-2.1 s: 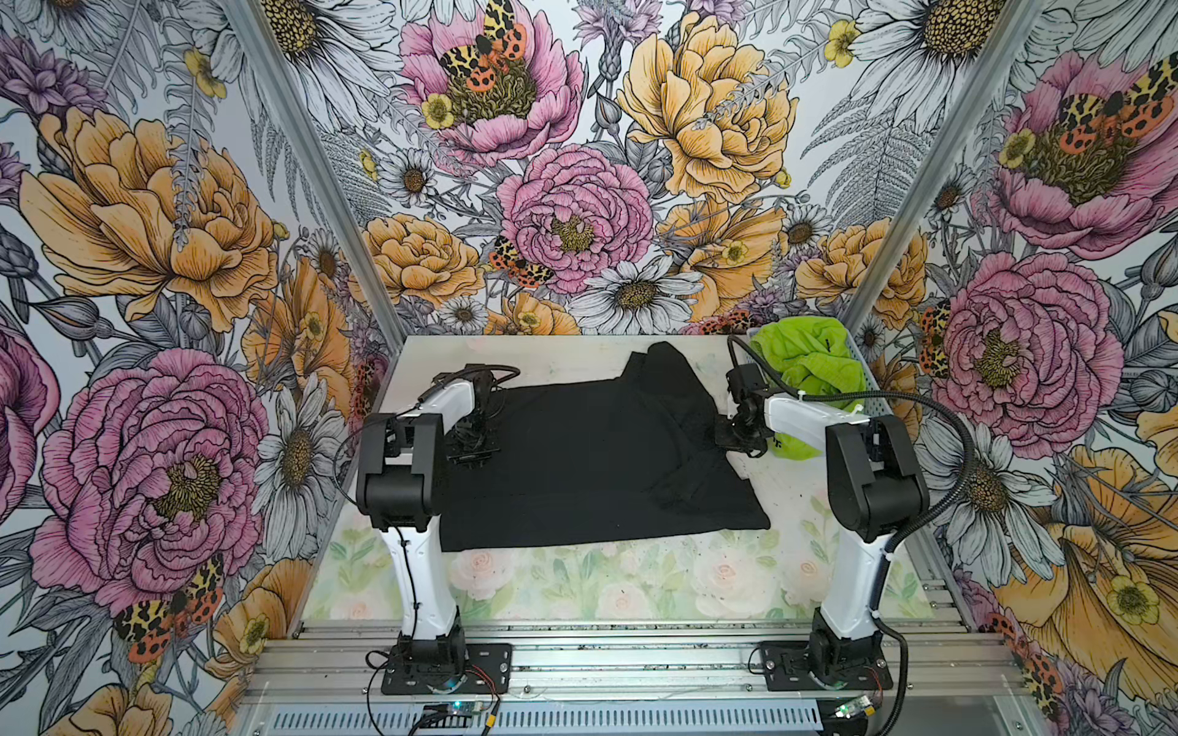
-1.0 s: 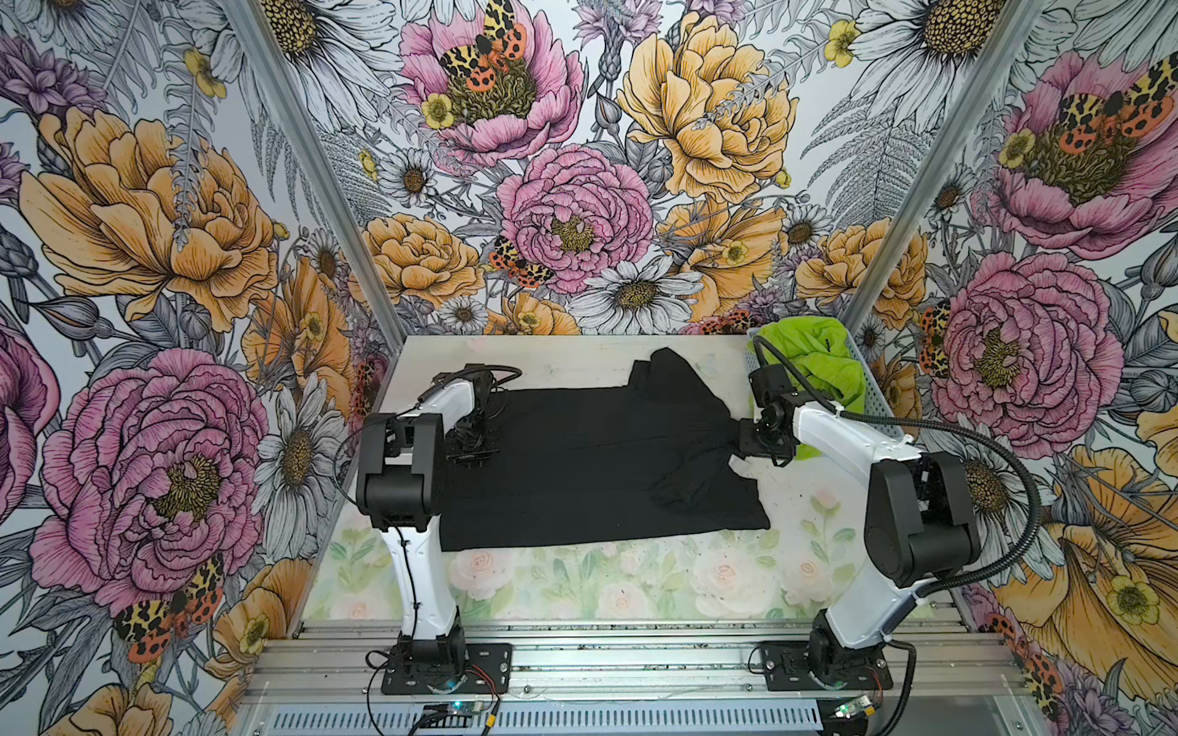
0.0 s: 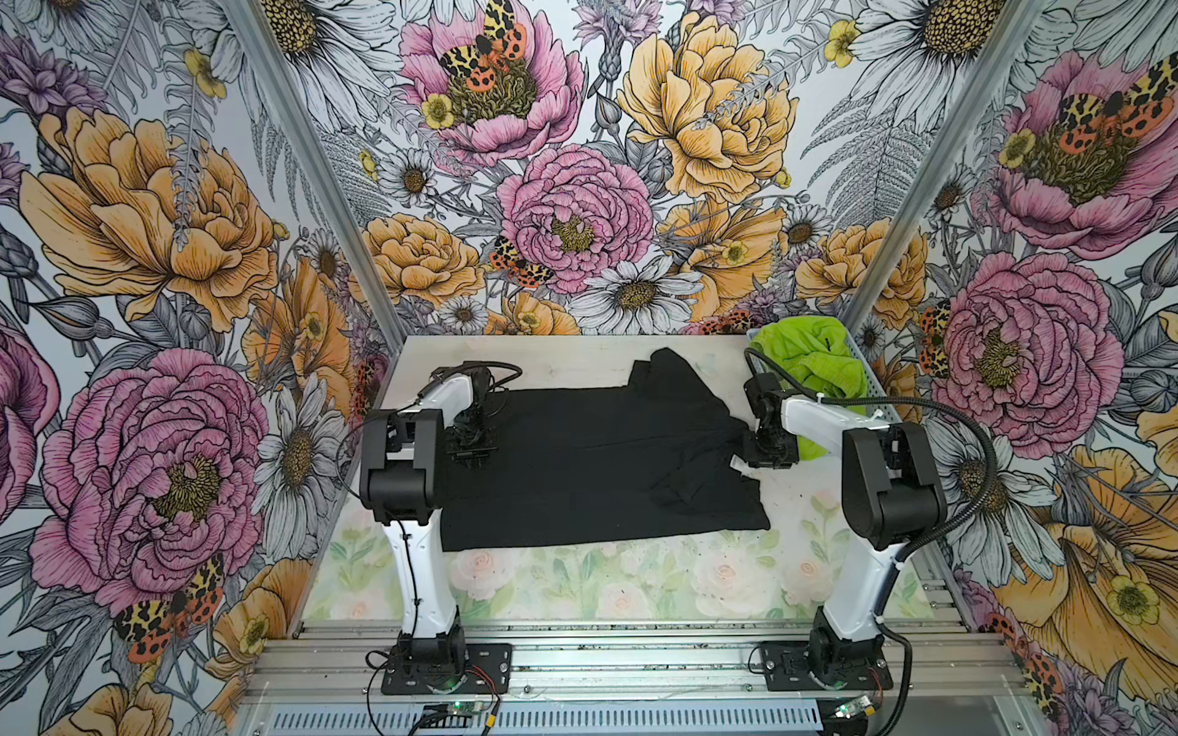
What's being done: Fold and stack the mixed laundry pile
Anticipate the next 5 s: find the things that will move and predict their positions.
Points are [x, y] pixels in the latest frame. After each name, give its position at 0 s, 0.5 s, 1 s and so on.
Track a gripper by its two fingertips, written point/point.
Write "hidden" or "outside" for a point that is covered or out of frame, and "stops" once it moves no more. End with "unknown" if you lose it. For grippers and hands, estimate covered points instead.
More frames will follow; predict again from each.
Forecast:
right gripper: [738, 447]/[742, 453] [738, 456]/[742, 462] [733, 464]/[738, 471] [733, 463]/[738, 471] [727, 463]/[733, 471] [738, 468]/[743, 478] [741, 465]/[747, 478] [689, 482]/[698, 492] [675, 493]/[682, 502] [669, 482]/[674, 489] [653, 458]/[660, 466]

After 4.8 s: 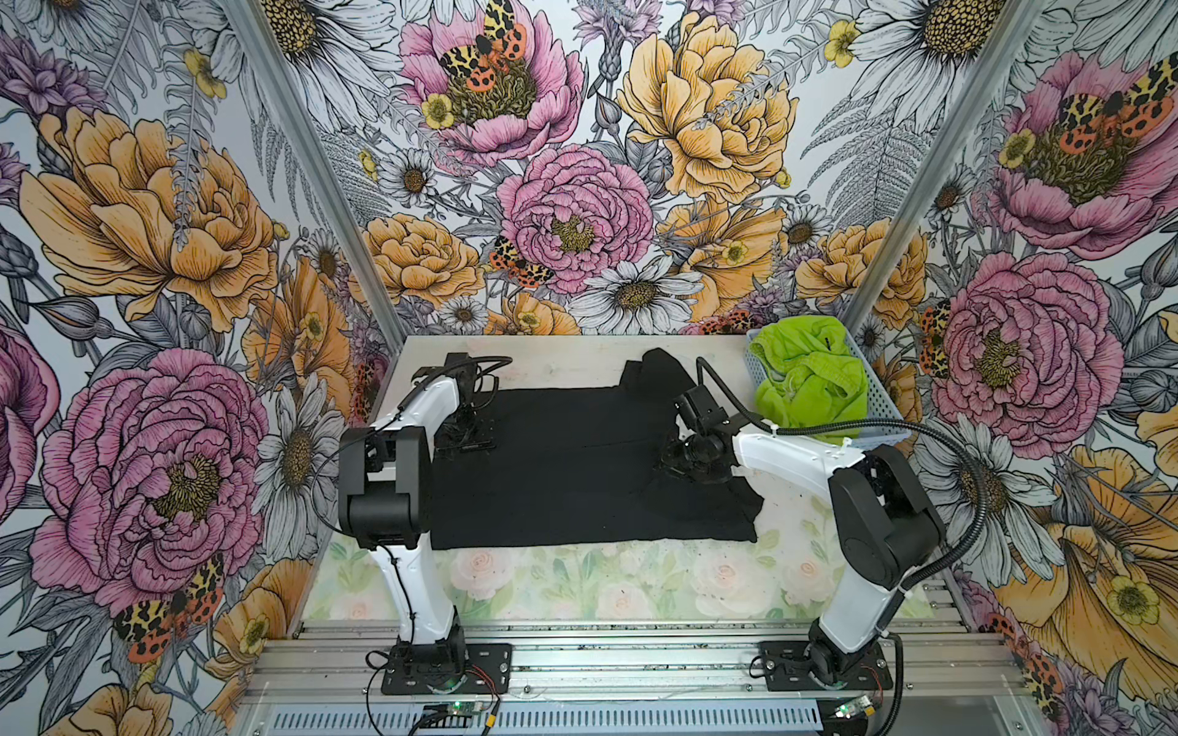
left gripper: [455, 456]/[484, 453] [456, 460]/[486, 458] [472, 490]/[504, 484] [547, 479]/[573, 472] [630, 468]/[648, 459] [644, 481]/[654, 475] [642, 482]/[649, 478] [642, 477]/[648, 473] [629, 471]/[639, 465] [555, 479]/[575, 473] [504, 510]/[520, 507]
right gripper: [659, 466]/[665, 473] [644, 447]/[653, 456] [685, 496]/[699, 502] [714, 520]/[727, 524] [727, 524]/[736, 528] [727, 524]/[736, 528] [727, 524]/[736, 528] [727, 524]/[737, 528] [728, 523]/[740, 527] [713, 515]/[737, 519] [715, 522]/[733, 524]

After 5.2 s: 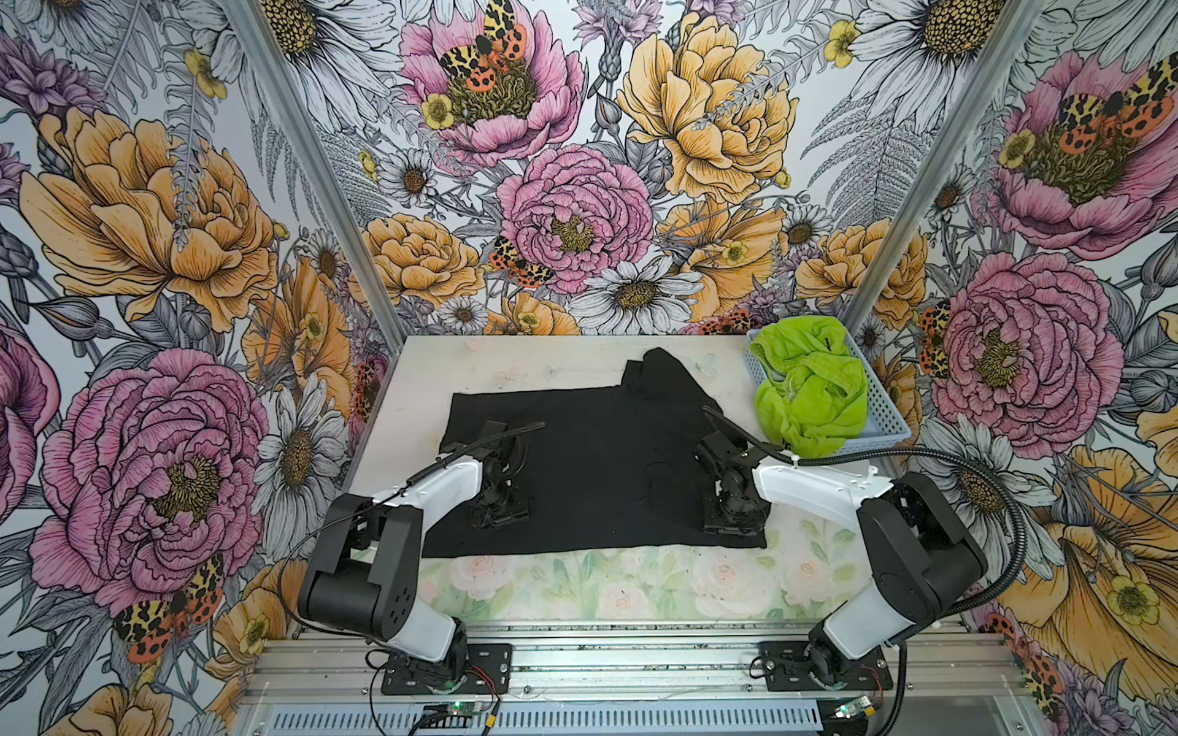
black t-shirt: [593, 466] [602, 485] [604, 488] [607, 491] [607, 500] stops
left gripper: [501, 526]/[510, 524] [497, 500]/[524, 494] [495, 451]/[513, 444] [482, 477]/[491, 473] [477, 497]/[484, 493] [459, 445]/[476, 433] [458, 435]/[470, 427] stops
right gripper: [723, 530]/[733, 532] [712, 489]/[742, 491] [696, 435]/[718, 438] [717, 467]/[728, 469] [725, 489]/[734, 491] [696, 418]/[715, 423] [692, 410]/[712, 416] [690, 406]/[709, 411] [680, 385]/[694, 392] [682, 375]/[689, 381] [685, 366]/[691, 371]

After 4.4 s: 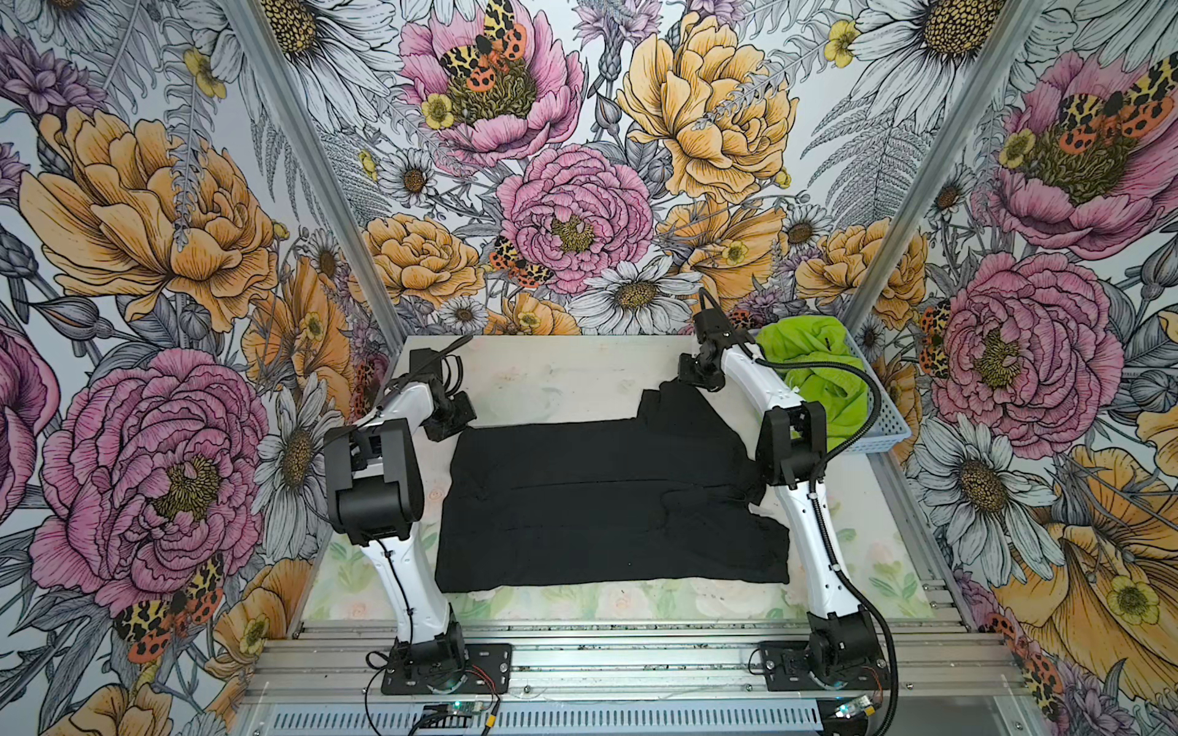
left gripper: [460, 431]/[468, 427] [460, 429]/[468, 425] [460, 427]/[468, 424] [461, 423]/[468, 420] [461, 418]/[469, 414] [463, 410]/[470, 407] [465, 406]/[470, 402] [461, 421]/[466, 418] [455, 448]/[460, 444] [450, 458]/[456, 455] [448, 467]/[453, 464]
right gripper: [681, 377]/[688, 383] [684, 368]/[691, 373] [687, 359]/[693, 363] [691, 360]/[696, 364] [695, 369]/[699, 374] [699, 360]/[703, 366] [701, 341]/[704, 347] [708, 367]/[711, 373] [726, 417]/[729, 423] [740, 448]/[744, 453] [750, 474]/[753, 479]

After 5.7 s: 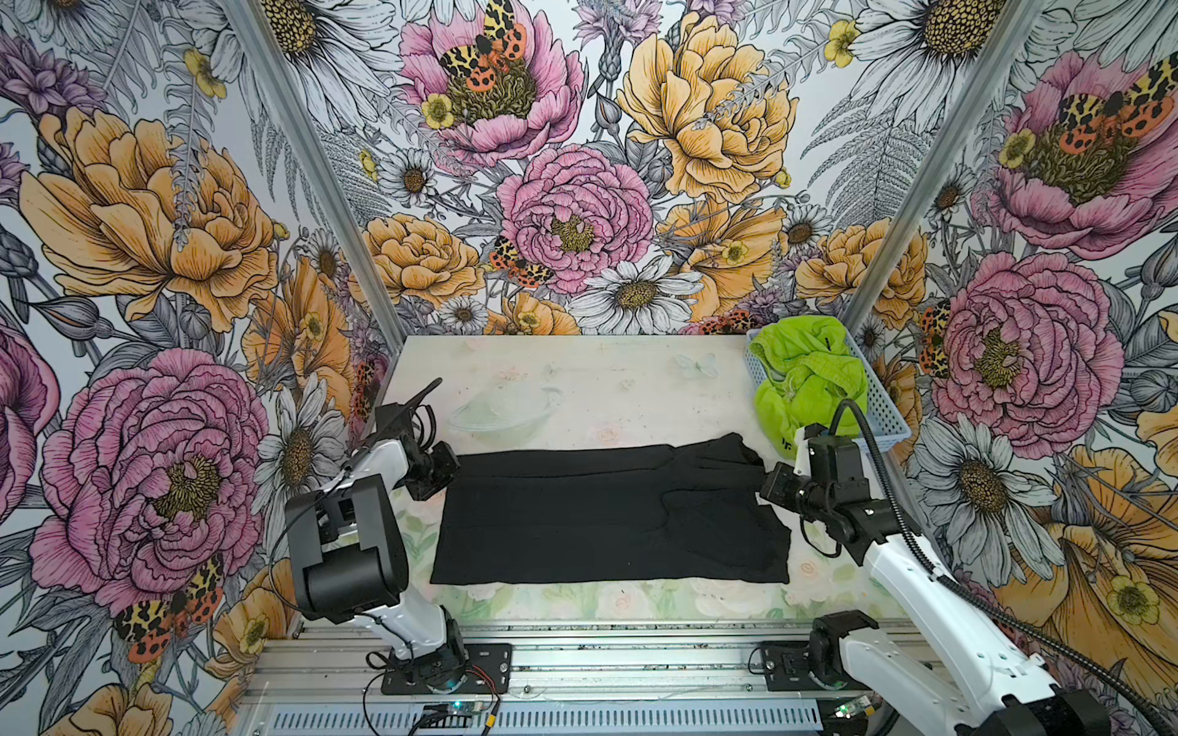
left gripper: [445, 478]/[451, 475] [447, 487]/[453, 482] [447, 483]/[462, 472] [455, 475]/[477, 458] [462, 473]/[486, 456] [462, 474]/[487, 456] [463, 475]/[489, 457] [466, 476]/[491, 458] [482, 472]/[509, 455] [497, 468]/[524, 453] [495, 469]/[523, 454]
right gripper: [758, 488]/[762, 493] [760, 503]/[763, 509] [739, 484]/[745, 495] [698, 456]/[708, 472] [670, 472]/[680, 487] [667, 472]/[676, 486] [667, 479]/[676, 491] [661, 513]/[670, 521] [664, 506]/[673, 515] [664, 501]/[673, 512] [649, 526]/[659, 534]

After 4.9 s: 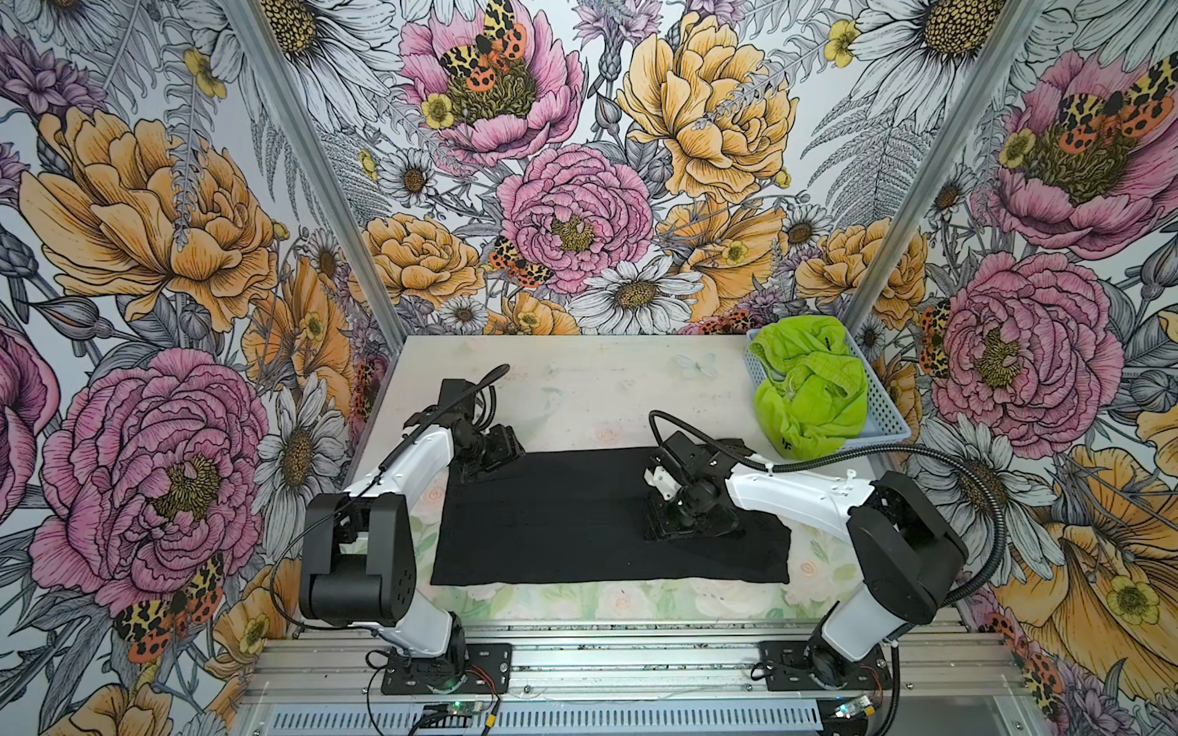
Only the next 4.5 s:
left gripper: [495, 469]/[523, 454] [495, 469]/[523, 454] [493, 471]/[521, 456] [484, 469]/[512, 454] [469, 467]/[497, 454] [465, 466]/[492, 453] [462, 466]/[491, 453] [460, 466]/[490, 453] [460, 466]/[490, 453] [490, 469]/[521, 458]
right gripper: [646, 532]/[655, 539] [670, 491]/[679, 502] [650, 521]/[659, 530] [699, 454]/[710, 469] [725, 440]/[738, 454] [737, 443]/[750, 458] [737, 446]/[750, 460] [738, 445]/[751, 458] [727, 443]/[744, 458] [710, 475]/[736, 484]

